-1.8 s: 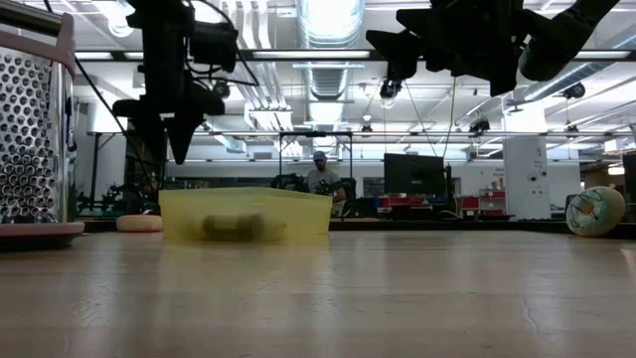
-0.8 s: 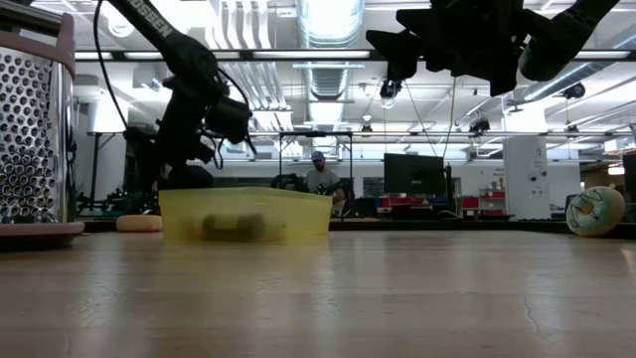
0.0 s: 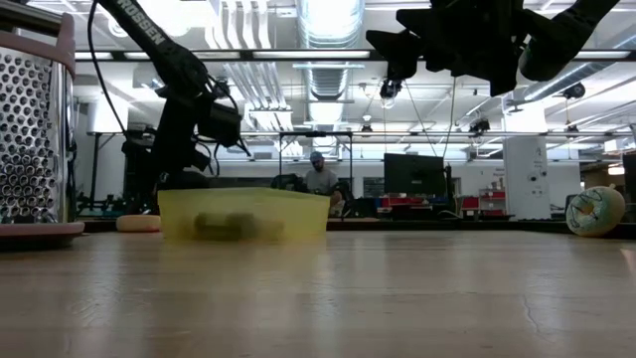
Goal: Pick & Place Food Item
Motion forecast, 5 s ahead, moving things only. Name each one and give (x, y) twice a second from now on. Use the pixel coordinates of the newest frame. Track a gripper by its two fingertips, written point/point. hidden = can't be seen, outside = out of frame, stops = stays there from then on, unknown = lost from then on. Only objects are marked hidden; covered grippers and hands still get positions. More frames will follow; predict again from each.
pink frosted donut: (139, 224) (139, 224) (140, 224) (141, 224) (141, 223) (140, 223) (139, 223) (138, 221) (146, 204) (181, 159) (219, 84)
robot's left gripper: (145, 203)/(157, 214) (140, 194)/(154, 205) (142, 209)/(156, 219) (142, 216)/(155, 226) (143, 220)/(156, 228) (140, 221)/(146, 225) (142, 223)/(143, 224) (142, 224)/(142, 224) (144, 202)/(145, 203) (176, 160)/(177, 160) (221, 79)/(221, 79)

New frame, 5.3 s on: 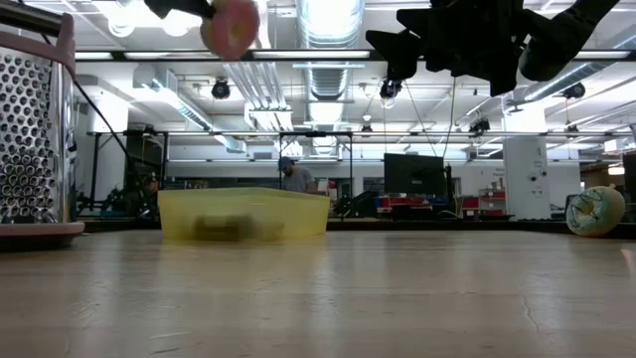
robot's left gripper: (216, 19)/(215, 19) outside outside outside outside stops

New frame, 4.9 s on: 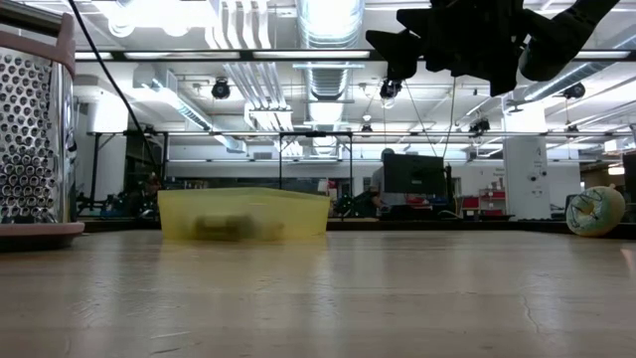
robot's left gripper: outside outside outside outside outside (221, 2)/outside (231, 28)/(214, 14) (266, 29)/(264, 27) (266, 24)/(263, 17) (258, 27)/(249, 17) (267, 48)/(261, 38)
robot's right gripper: (395, 15)/(366, 35) (395, 15)/(366, 35) (395, 15)/(366, 35) (395, 15)/(366, 35) (395, 15)/(366, 35) (395, 15)/(366, 35) (395, 15)/(366, 35) (395, 15)/(366, 35) (395, 15)/(366, 35) outside/(365, 24) outside/(365, 21)

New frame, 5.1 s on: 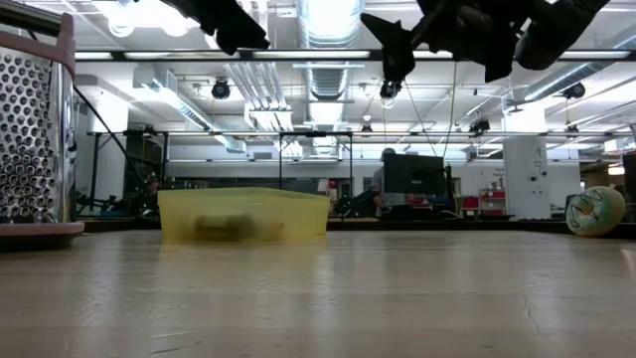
robot's left gripper: (269, 46)/(264, 37) (263, 55)/(258, 46) (250, 68)/(245, 60) (246, 99)/(240, 92) (246, 119)/(241, 113) (266, 98)/(263, 91) (265, 103)/(260, 97) (268, 98)/(264, 93) stops
robot's right gripper: outside/(362, 17) (349, 23)/(350, 63) (399, 76)/(422, 95) (491, 96)/(523, 94) (525, 130)/(560, 122) (571, 159)/(610, 145) (595, 172)/outside (600, 173)/outside (572, 163)/(609, 150) (578, 182)/(617, 170) (596, 193)/outside

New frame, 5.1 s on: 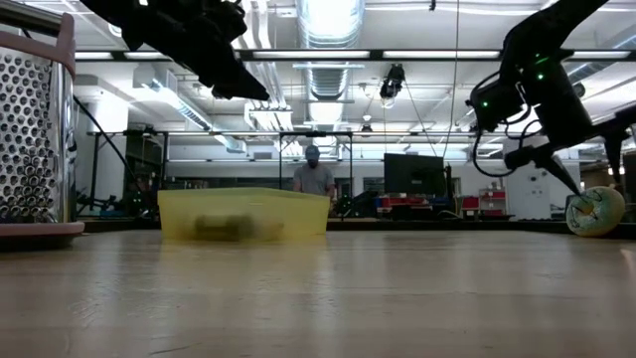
pale blue drizzled donut: (595, 211) (596, 211) (595, 211) (596, 212) (595, 213) (592, 212) (542, 198) (460, 161) (397, 129) (380, 115) (363, 102)
robot's left gripper: (268, 98)/(264, 93) (268, 98)/(264, 93) (268, 99)/(264, 94) (268, 99)/(264, 94) (268, 99)/(264, 94) (268, 99)/(264, 94) (268, 99)/(264, 94) (266, 101)/(262, 96) (266, 101)/(263, 95) (270, 96)/(269, 87) (278, 82)/(278, 71)
robot's right gripper: (587, 194)/(626, 184) (579, 197)/(616, 188) (594, 204)/(632, 193) (604, 211)/(632, 201) (611, 209)/(621, 205) (608, 211)/(619, 208) (556, 195)/(566, 193) (475, 167)/(482, 167) (388, 119)/(394, 122) (388, 106)/(395, 108) (371, 111)/(377, 114)

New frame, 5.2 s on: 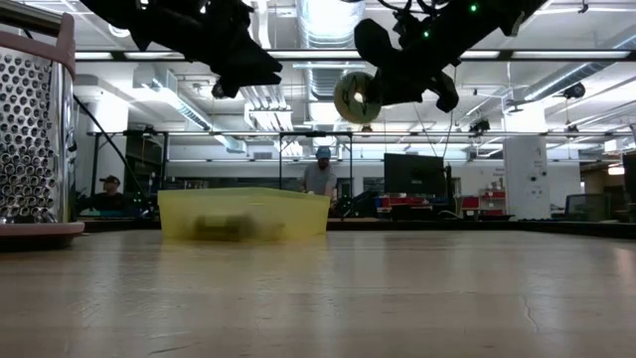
robot's left gripper: (281, 81)/(281, 70) (311, 65)/(311, 52) (331, 82)/(333, 71) (344, 86)/(347, 76) (341, 86)/(345, 76) (331, 78)/(334, 68) (335, 88)/(339, 78) (341, 86)/(345, 77) (343, 84)/(347, 74) (343, 84)/(347, 74) (344, 81)/(345, 79)

